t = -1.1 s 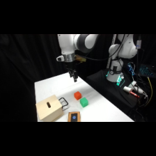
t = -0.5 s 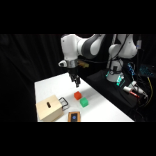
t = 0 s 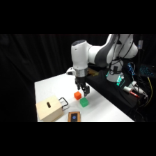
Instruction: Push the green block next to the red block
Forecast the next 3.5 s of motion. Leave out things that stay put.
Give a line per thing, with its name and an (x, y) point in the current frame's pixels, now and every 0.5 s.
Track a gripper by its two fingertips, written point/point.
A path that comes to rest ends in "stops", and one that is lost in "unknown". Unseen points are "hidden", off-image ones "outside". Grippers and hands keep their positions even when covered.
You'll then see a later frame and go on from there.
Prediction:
green block: (84, 102) (84, 102) (84, 102) (83, 102) (83, 101) (81, 99) (79, 97) (78, 96)
red block: (78, 96) (78, 96) (78, 96) (78, 96) (78, 96) (77, 94) (76, 93) (75, 92)
robot gripper: (79, 90)/(85, 97) (84, 97)/(92, 106) (88, 104)/(97, 113) (85, 104)/(93, 113) (83, 104)/(89, 112) (82, 99)/(88, 107) (81, 95)/(86, 102) (80, 92)/(86, 98)

